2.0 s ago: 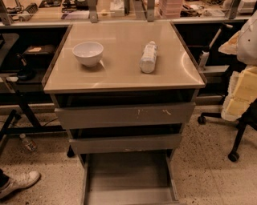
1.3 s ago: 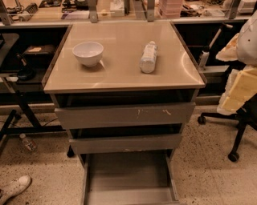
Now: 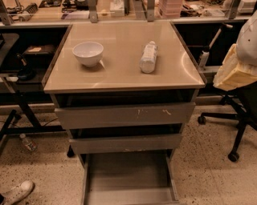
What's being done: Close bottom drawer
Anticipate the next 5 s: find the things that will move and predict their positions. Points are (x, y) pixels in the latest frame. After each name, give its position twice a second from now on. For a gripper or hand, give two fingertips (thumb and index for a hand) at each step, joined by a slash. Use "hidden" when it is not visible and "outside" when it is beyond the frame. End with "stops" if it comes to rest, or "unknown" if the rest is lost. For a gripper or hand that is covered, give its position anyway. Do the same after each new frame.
robot gripper with yellow padded fingers: (215, 86)/(214, 81) (215, 93)/(214, 88) (211, 127)/(210, 122) (208, 160)/(207, 155) (208, 178)/(207, 171) (205, 193)/(205, 186) (198, 203)/(197, 198) (192, 203)/(192, 203) outside outside outside
human hand: outside outside outside outside outside (4, 138)/(2, 156) outside outside (1, 140)/(1, 150) outside outside

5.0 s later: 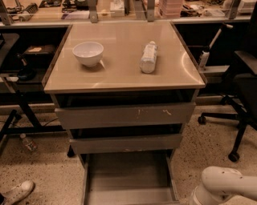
gray wooden drawer: (129, 179) (129, 179) (129, 179) (129, 179) (129, 179) (129, 178) (129, 177) (129, 175) (128, 173) (128, 169) (128, 166)
robot gripper with yellow padded fingers: outside outside outside outside outside outside outside (159, 203)/(157, 203) (158, 203)/(156, 201) (160, 196)/(158, 192) (162, 189)/(160, 186)

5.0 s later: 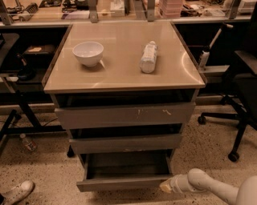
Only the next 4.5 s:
gray wooden drawer: (128, 166) (128, 165) (127, 163) (127, 161) (127, 159) (127, 158) (127, 155) stops
robot gripper with yellow padded fingers: (162, 189)/(160, 186) (162, 188)/(159, 185) (161, 185)/(158, 181) (159, 179)/(157, 176) (158, 176)/(156, 173) (155, 170)/(153, 167) (153, 165)/(151, 162) (157, 167)/(155, 163) (170, 171)/(168, 168) (178, 174)/(177, 170)
human hand: outside outside outside outside (2, 127)/(2, 141) (3, 120)/(3, 136) (4, 119)/(3, 135) outside outside outside

